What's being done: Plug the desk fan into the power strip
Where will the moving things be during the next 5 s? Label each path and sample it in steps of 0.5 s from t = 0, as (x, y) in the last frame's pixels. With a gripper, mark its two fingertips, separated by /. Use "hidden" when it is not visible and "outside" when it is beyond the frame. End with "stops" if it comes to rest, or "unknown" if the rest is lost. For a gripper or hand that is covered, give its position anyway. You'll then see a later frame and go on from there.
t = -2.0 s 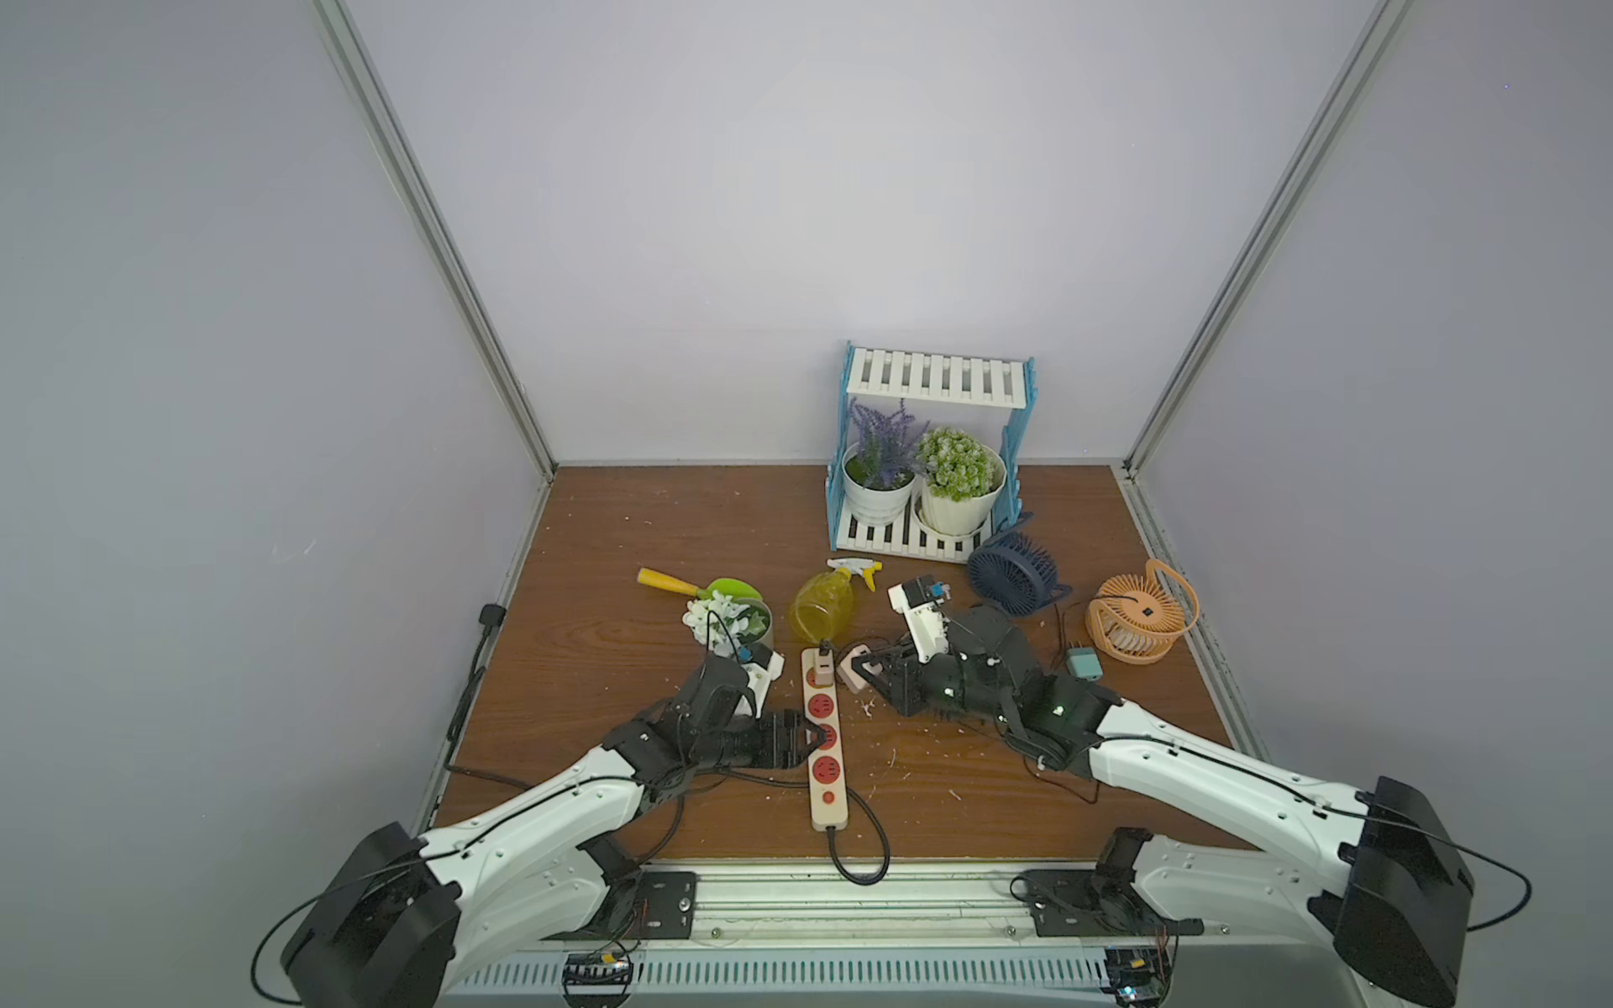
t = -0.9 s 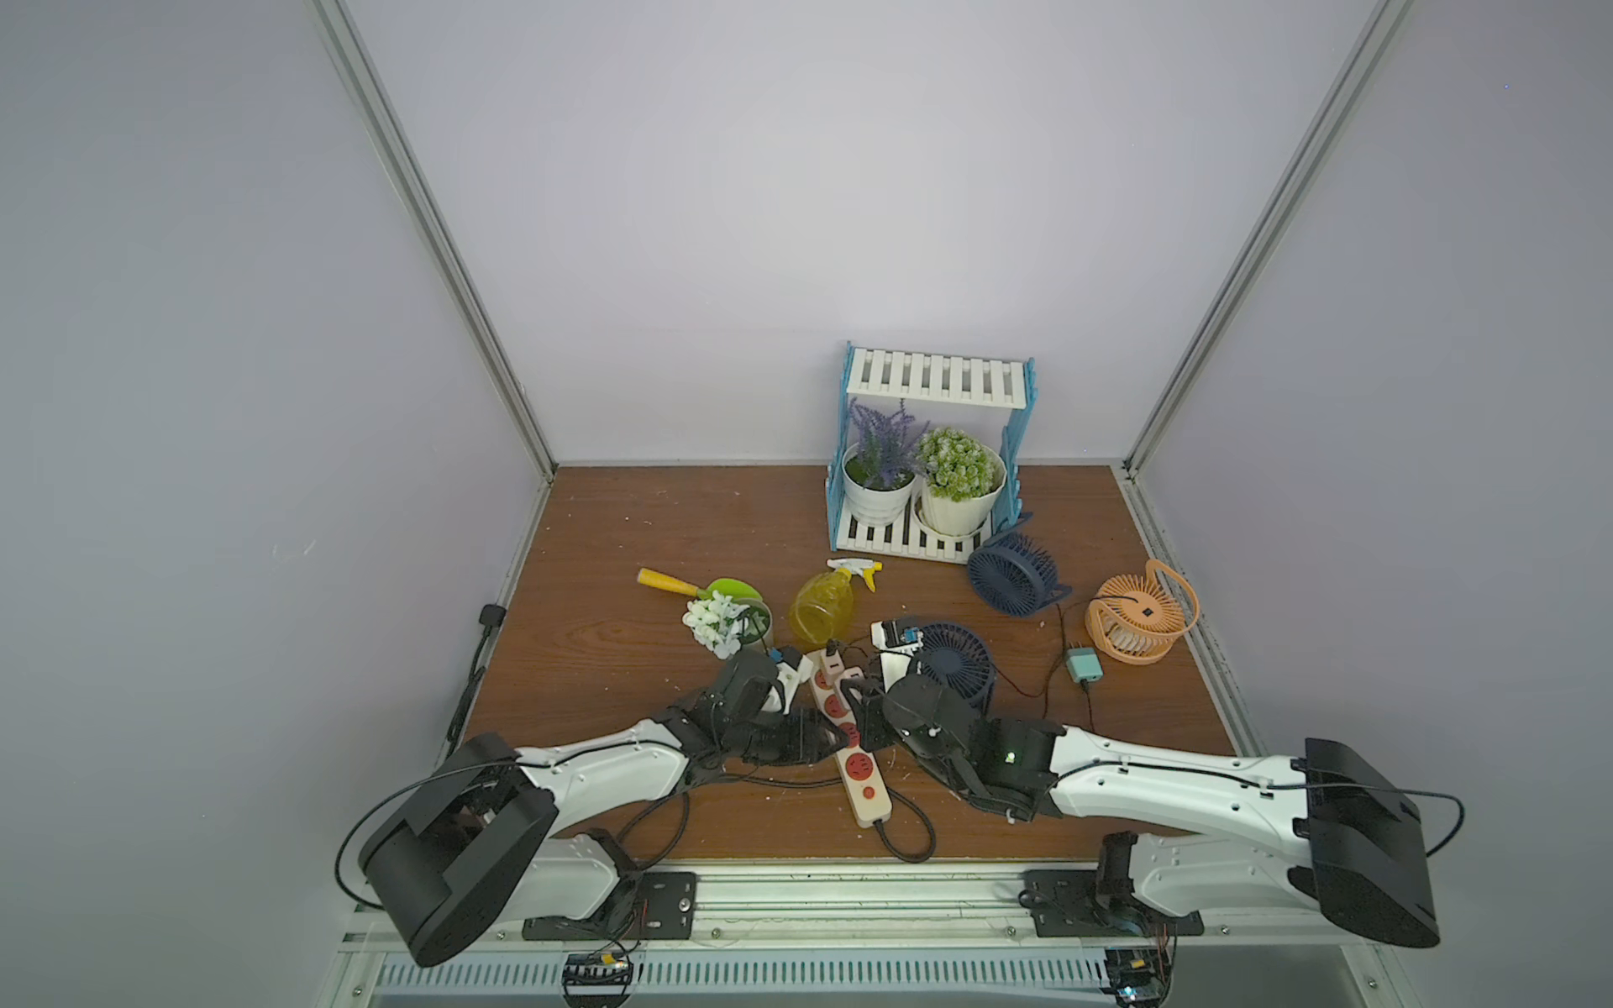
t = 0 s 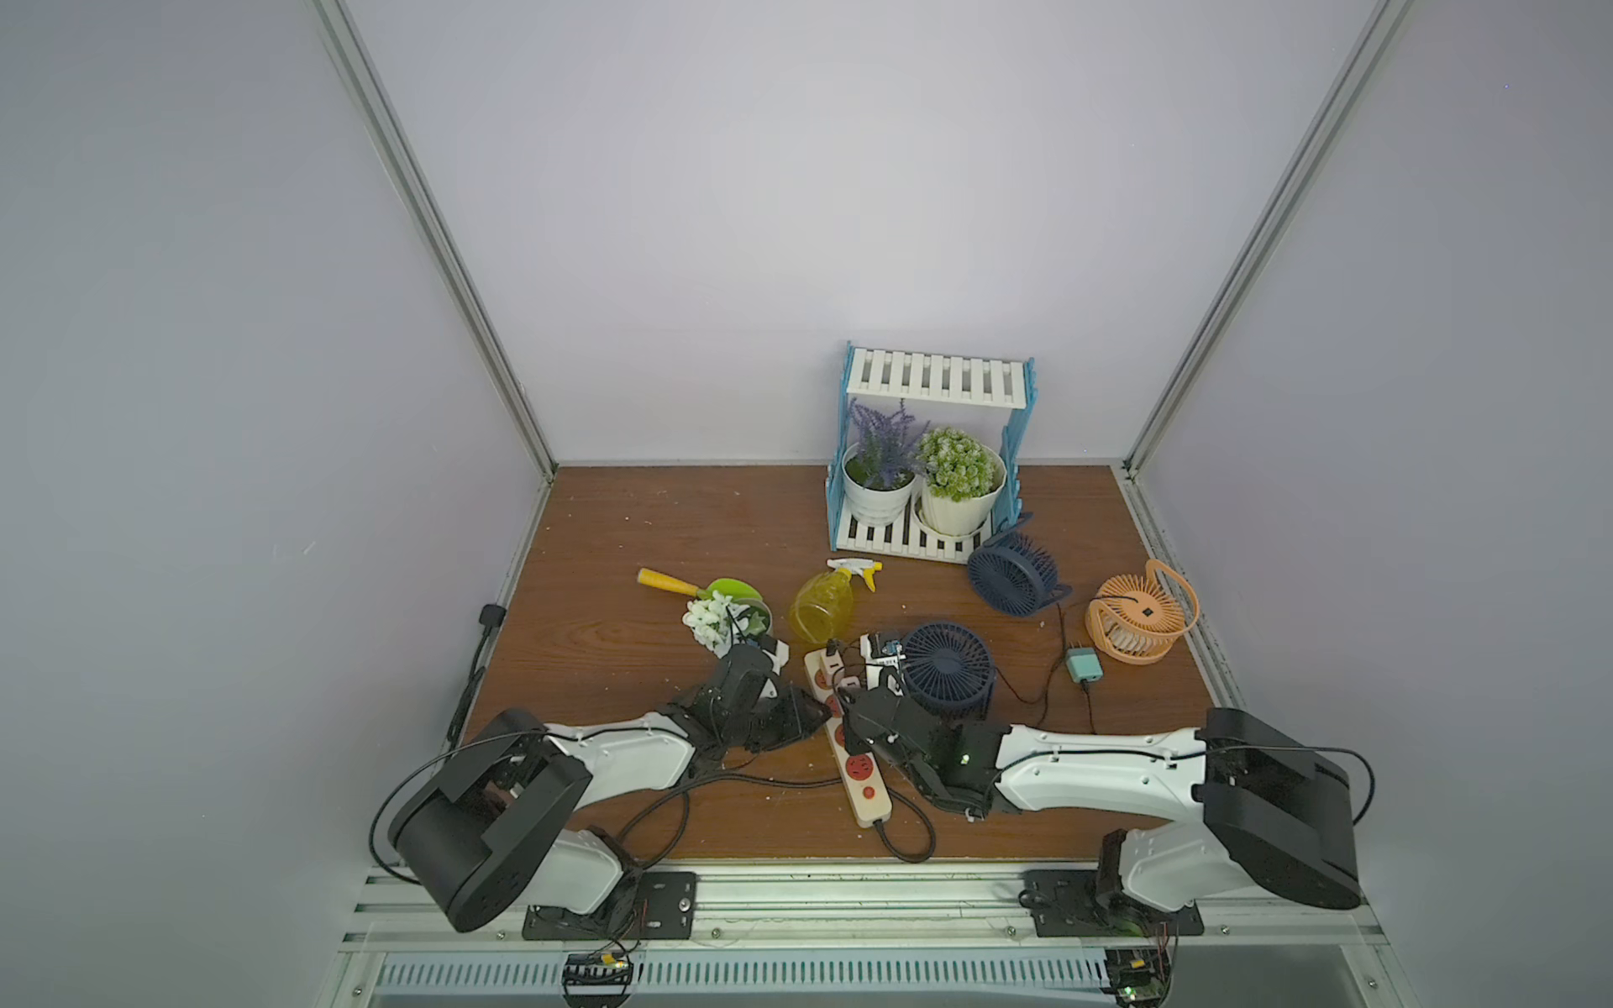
right gripper: (837, 698)/(857, 688) (835, 698)/(855, 688) (832, 698)/(852, 688) (830, 698)/(852, 688) (831, 698)/(854, 688) (829, 696)/(852, 688) (829, 696)/(852, 688) (827, 697)/(850, 688) (838, 705)/(862, 692) (923, 714)/(952, 701) (1014, 655)/(1034, 624)

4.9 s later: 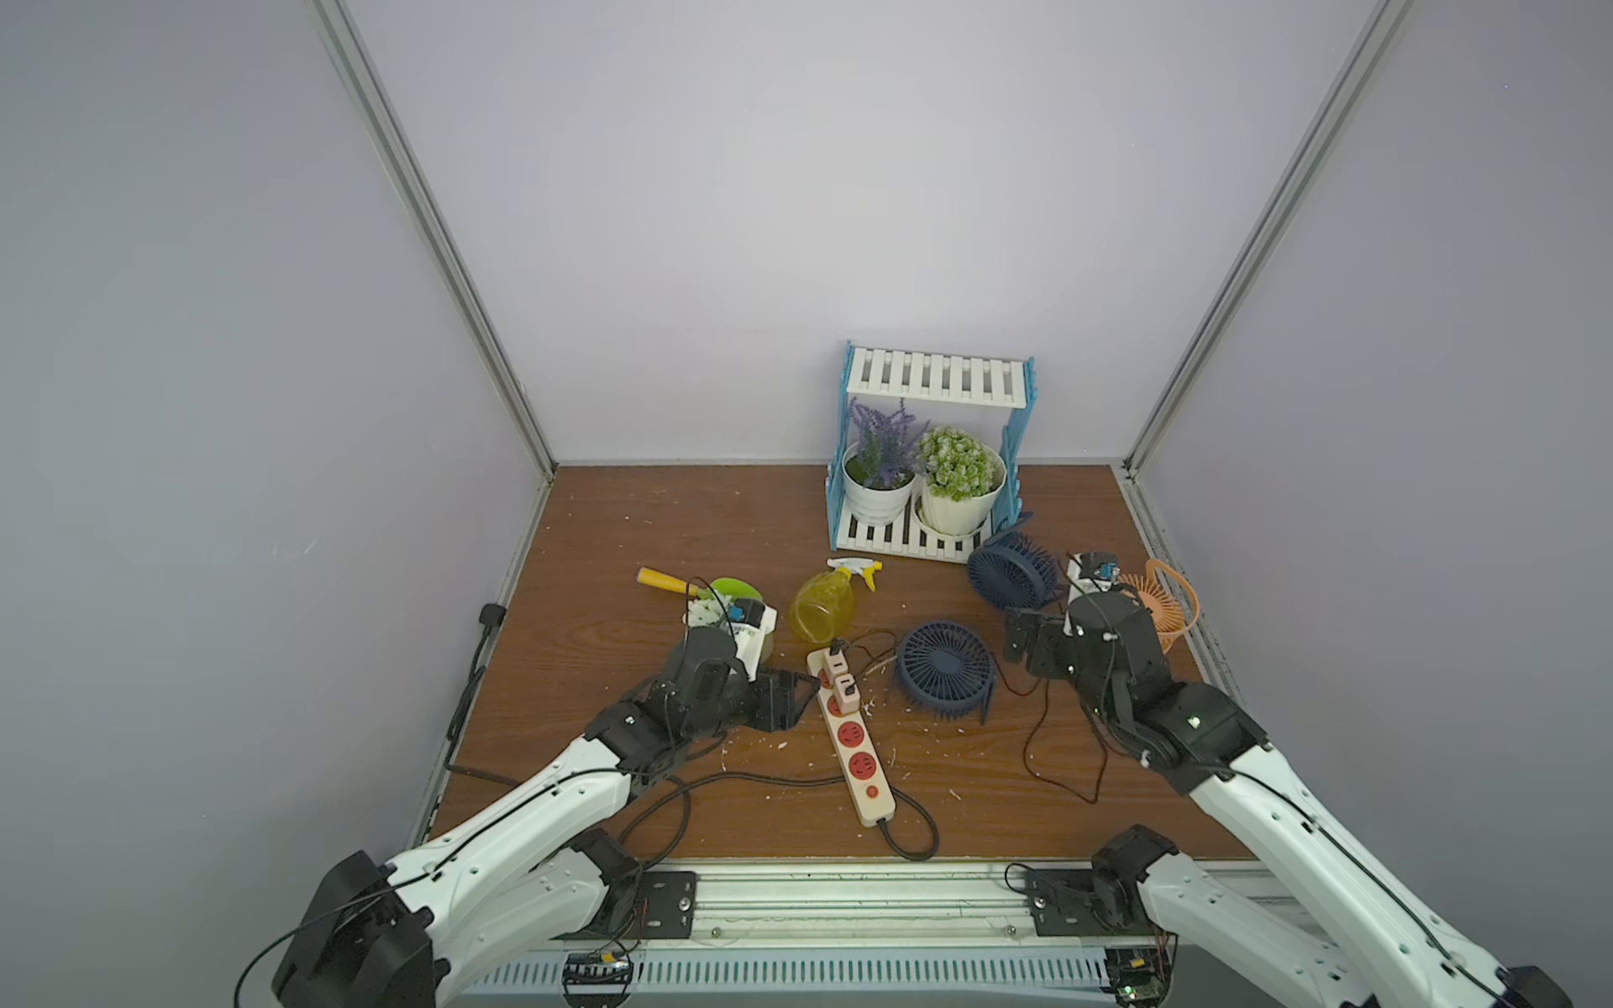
teal plug adapter: hidden (1084, 663) hidden hidden hidden hidden (1089, 645) (981, 632) (878, 625) (857, 648) (846, 657)
left gripper: (822, 688)/(819, 678) (817, 690)/(814, 680) (820, 694)/(818, 684) (822, 697)/(819, 687) (818, 698)/(816, 688) (817, 694)/(814, 684) (817, 693)/(814, 683) (828, 662)/(829, 641) (841, 634)/(843, 606) (847, 644)/(848, 626) (851, 653)/(849, 638)
right gripper: (1008, 650)/(1028, 620) (1053, 688)/(1074, 653) (1061, 680)/(1077, 651) (1062, 673)/(1077, 647) (1059, 675)/(1074, 650) (1058, 680)/(1074, 653) (1065, 669)/(1082, 642) (968, 648)/(983, 624) (873, 635)/(885, 614) (853, 658)/(862, 635) (845, 667)/(853, 644)

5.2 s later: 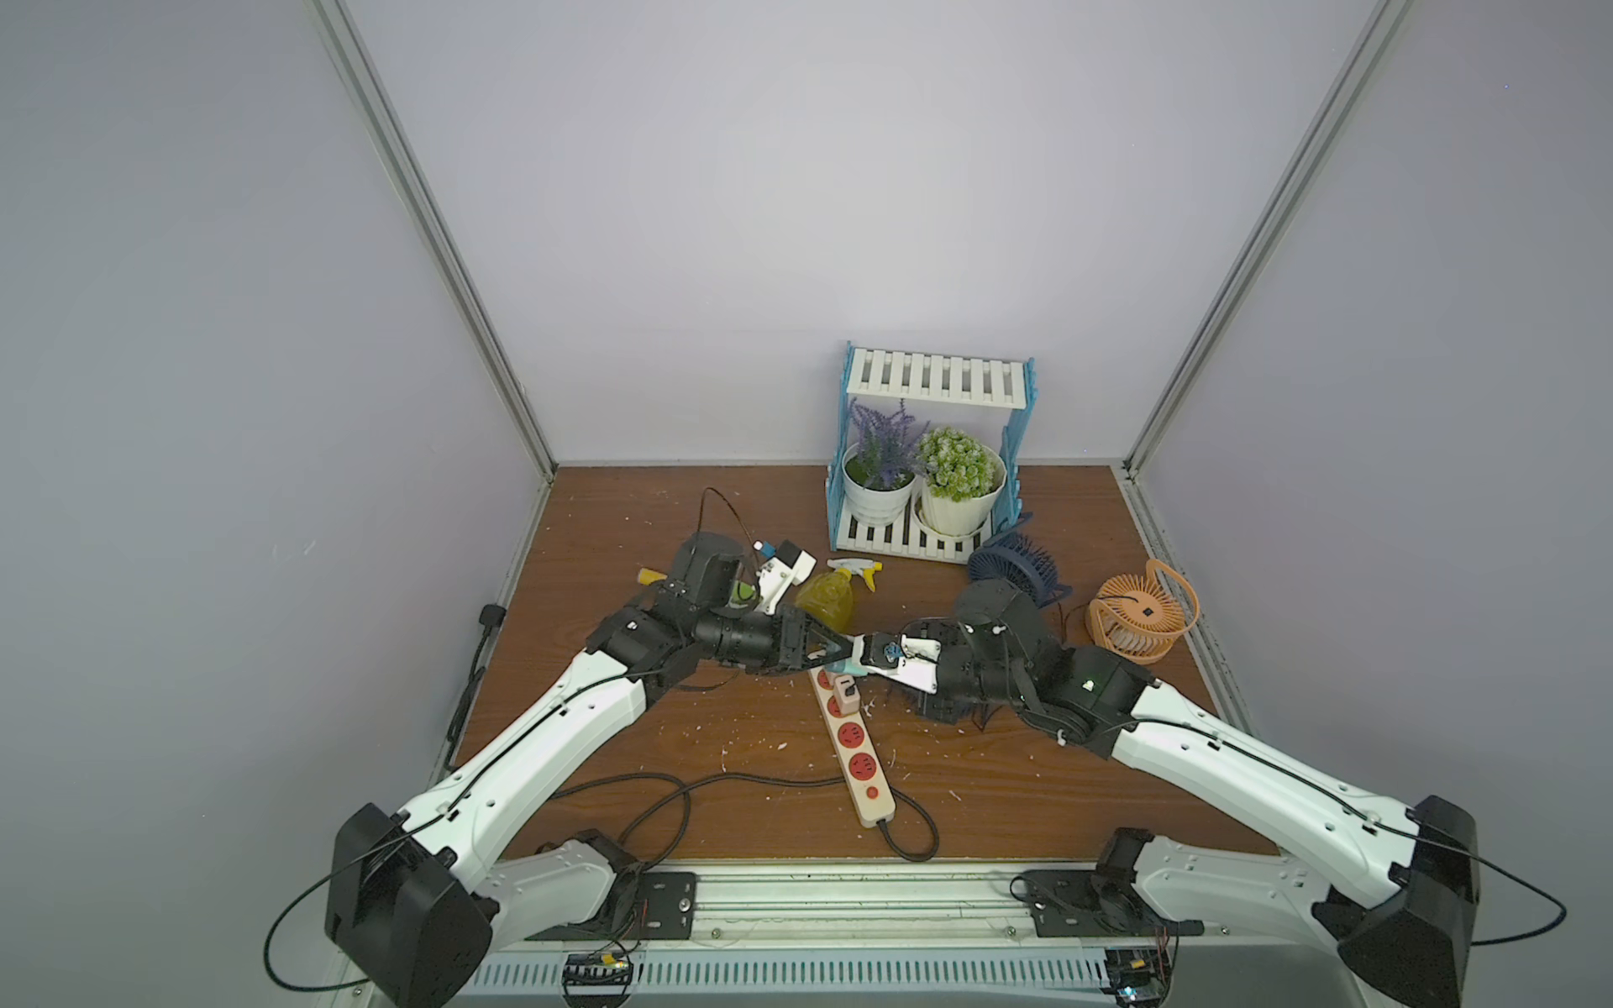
teal plug adapter: (844, 658) (829, 640) (815, 590) (820, 592) (829, 601) (839, 614) (847, 619) (863, 624) (867, 693) hidden hidden
left gripper: (852, 655)/(849, 640) (832, 648)/(829, 630) (817, 600)/(810, 582) (821, 602)/(813, 584) (827, 613)/(821, 596) (838, 624)/(833, 606) (843, 638)/(839, 615) (840, 656)/(837, 639) (832, 704)/(829, 692) (833, 736)/(828, 726) (840, 738)/(835, 725)
right gripper: (844, 668)/(852, 645) (872, 660)/(885, 633) (862, 633)/(877, 602) (846, 635)/(861, 616) (844, 624)/(859, 607) (843, 622)/(856, 602) (845, 622)/(859, 604) (860, 628)/(873, 611) (860, 707)/(874, 688) (854, 731)/(872, 716) (851, 730)/(869, 716)

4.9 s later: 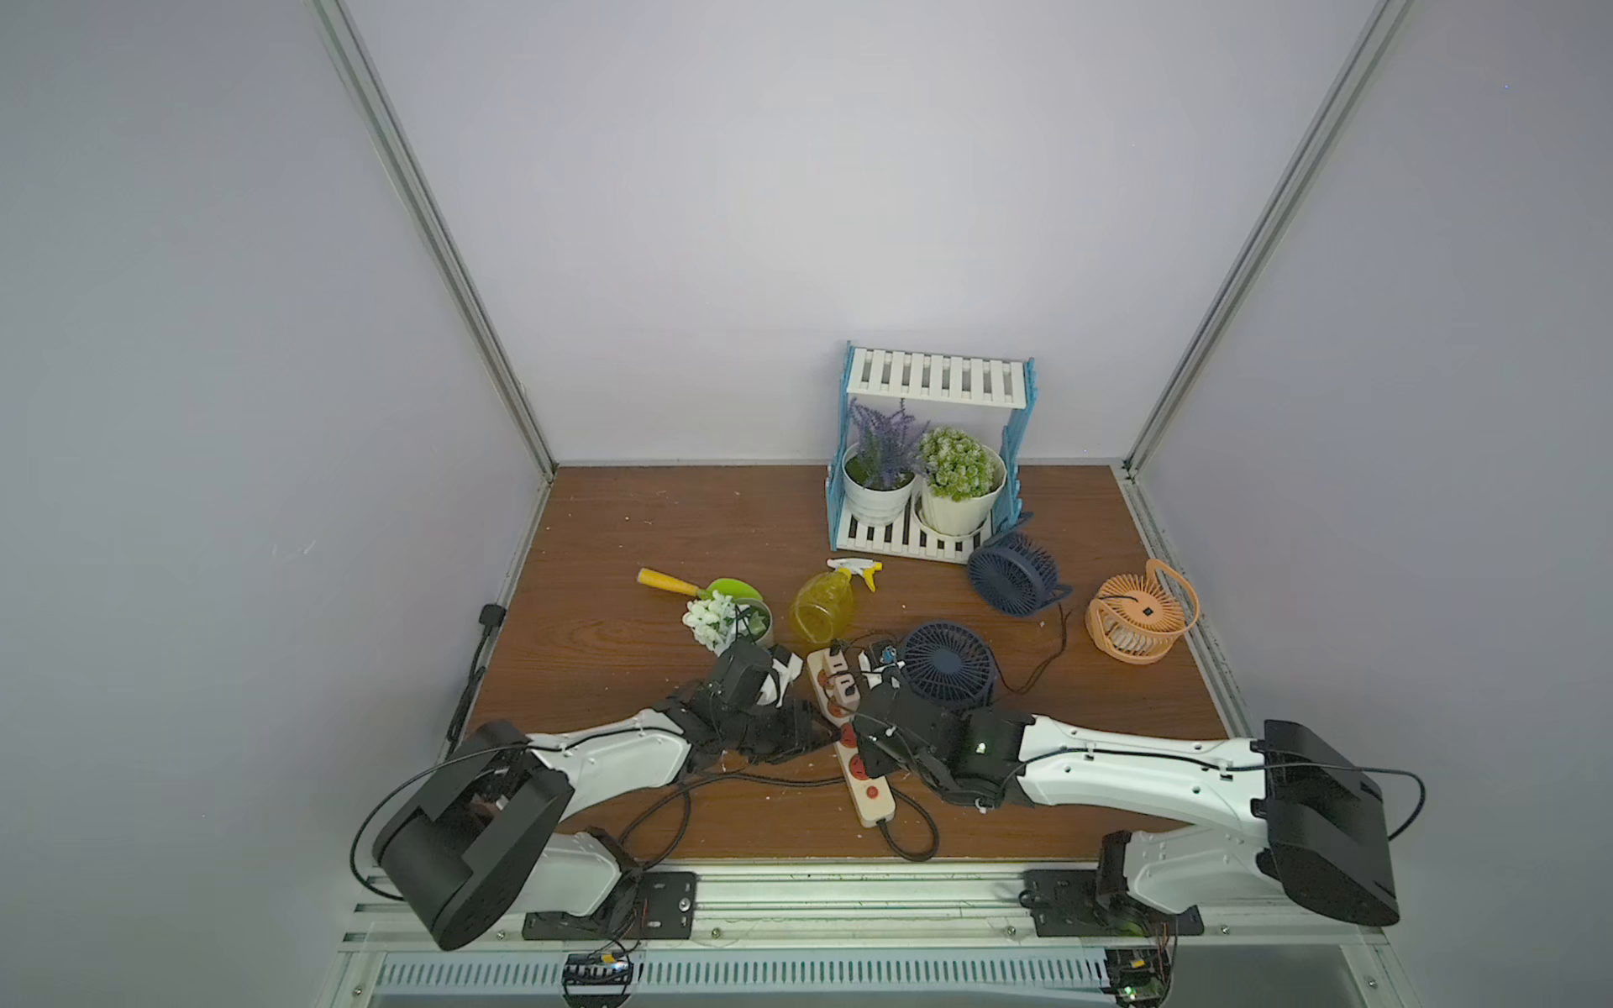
left gripper: (839, 738)/(834, 726) (841, 737)/(836, 724) (842, 736)/(837, 723) (842, 736)/(837, 723) (844, 736)/(839, 723) (844, 736)/(839, 723) (844, 734)/(839, 721) (837, 731)/(834, 719) (824, 701)/(822, 690) (782, 663)/(760, 658) (712, 636)/(655, 639)
right gripper: (852, 731)/(870, 716) (847, 729)/(868, 716) (844, 728)/(866, 716) (842, 726)/(864, 716) (842, 726)/(864, 716) (842, 728)/(864, 716) (840, 728)/(863, 716) (836, 726)/(864, 716) (864, 714)/(898, 702) (931, 680)/(967, 667) (1007, 652)/(1040, 631)

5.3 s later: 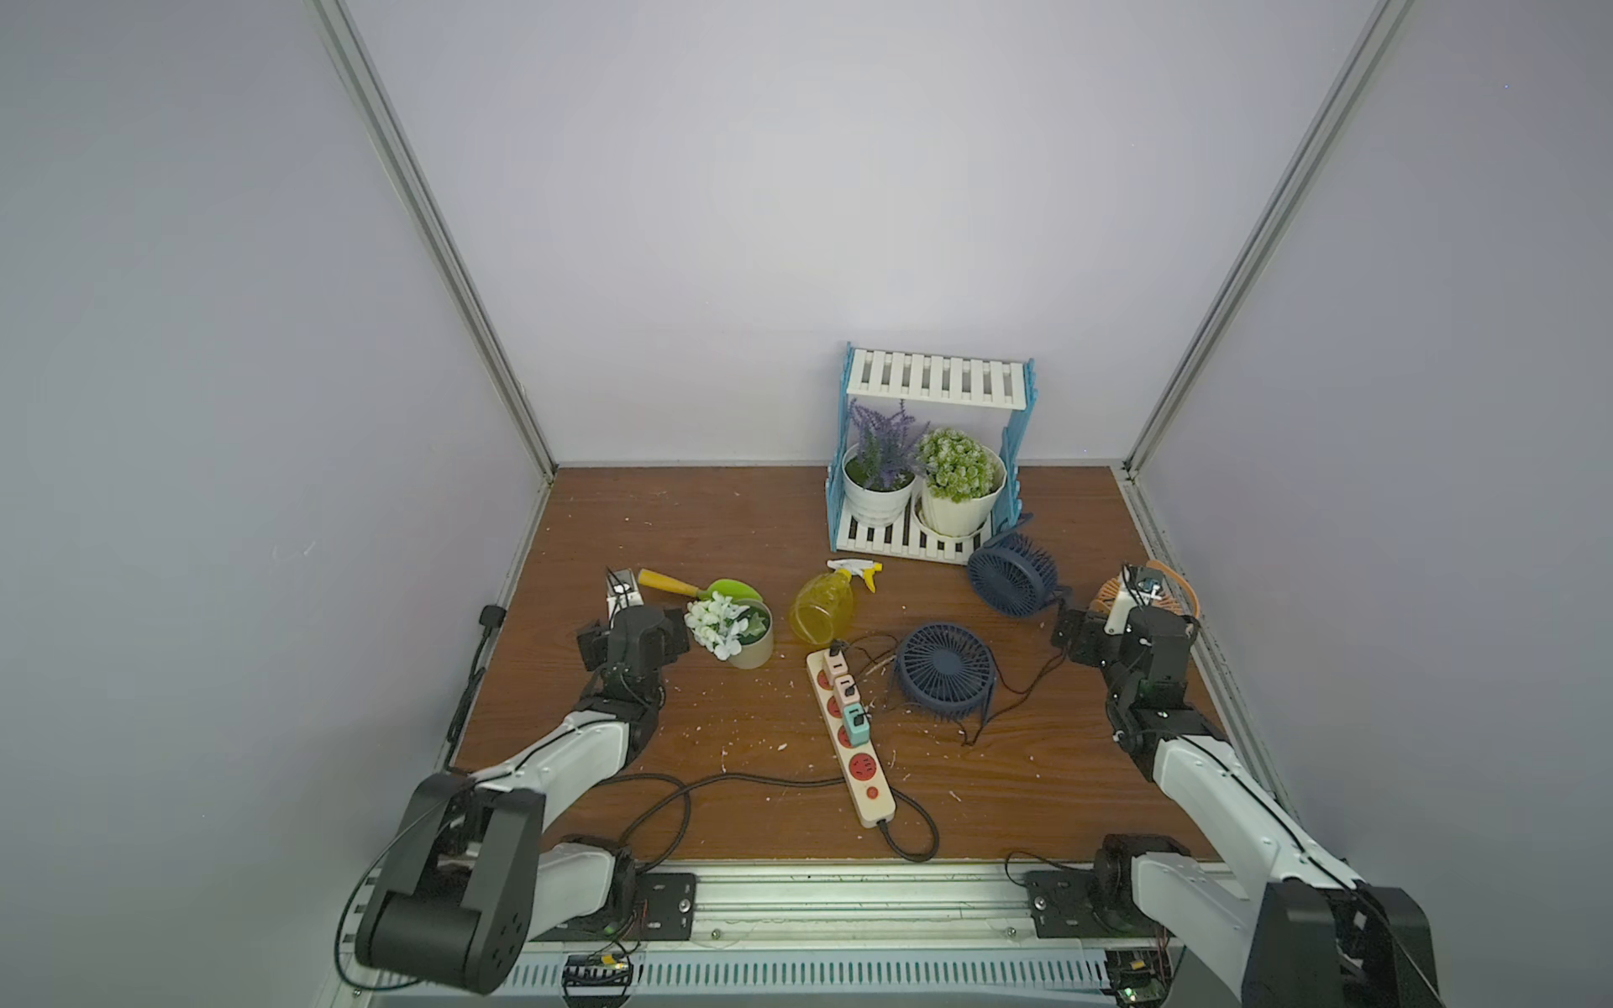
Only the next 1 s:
right gripper: (1053, 635)/(1084, 610) (1039, 644)/(1078, 628) (1010, 627)/(1048, 612)

